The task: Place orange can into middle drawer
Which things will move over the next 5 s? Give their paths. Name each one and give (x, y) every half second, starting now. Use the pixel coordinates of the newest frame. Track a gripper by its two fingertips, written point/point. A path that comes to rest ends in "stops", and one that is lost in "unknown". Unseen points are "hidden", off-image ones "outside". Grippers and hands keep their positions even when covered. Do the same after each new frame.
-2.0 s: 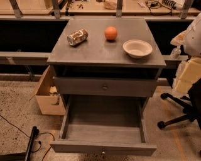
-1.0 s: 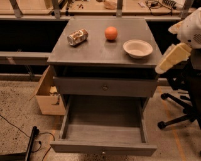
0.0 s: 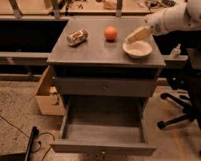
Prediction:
robot gripper: (126, 42)/(145, 18) (124, 41)/(144, 18) (119, 39)/(141, 19) (107, 34)/(127, 16) (96, 32)/(111, 8) (88, 36)/(96, 7) (84, 43)/(84, 12) (86, 44)/(81, 13) (87, 44)/(81, 13) (86, 43)/(79, 14) (85, 42)/(76, 16)

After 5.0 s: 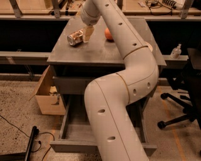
orange can: (78, 37) (78, 37) (78, 37) (78, 37) (78, 37) (78, 38) (78, 38) (76, 37) (75, 37) (76, 35) (80, 33)
robot gripper: (85, 42)/(76, 16) (81, 44)/(72, 21) (80, 47)/(68, 25) (82, 47)/(69, 25) (82, 46)/(69, 25) (81, 46)/(67, 24) (80, 46)/(66, 24) (77, 45)/(67, 27) (74, 43)/(67, 30) (75, 42)/(68, 28) (78, 38)/(74, 24)

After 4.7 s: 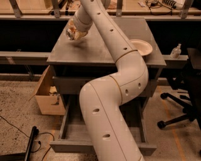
orange can: (77, 33) (82, 32) (87, 28) (92, 22) (102, 14) (107, 19) (108, 24) (107, 31) (106, 49) (119, 80) (124, 89)
robot gripper: (76, 39)/(69, 26) (79, 37)/(76, 23) (82, 31)/(83, 19) (86, 22)/(91, 12) (95, 11)/(101, 4) (100, 17)/(107, 9) (101, 21)/(108, 13) (100, 27)/(108, 20) (98, 43)/(107, 36) (111, 76)/(120, 70) (117, 85)/(125, 80)

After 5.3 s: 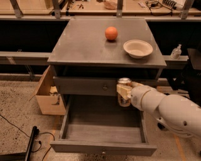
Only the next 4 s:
orange can: (124, 92) (109, 100) (103, 109) (101, 117) (101, 122) (101, 123) (102, 125) (104, 120) (107, 121)
robot gripper: (117, 88)/(126, 83) (103, 96)/(111, 92) (97, 106)/(104, 101) (95, 114)/(102, 109) (95, 119)/(101, 114) (95, 120)/(101, 116) (92, 123)/(108, 115) (99, 120)/(117, 113) (112, 114)/(118, 112)

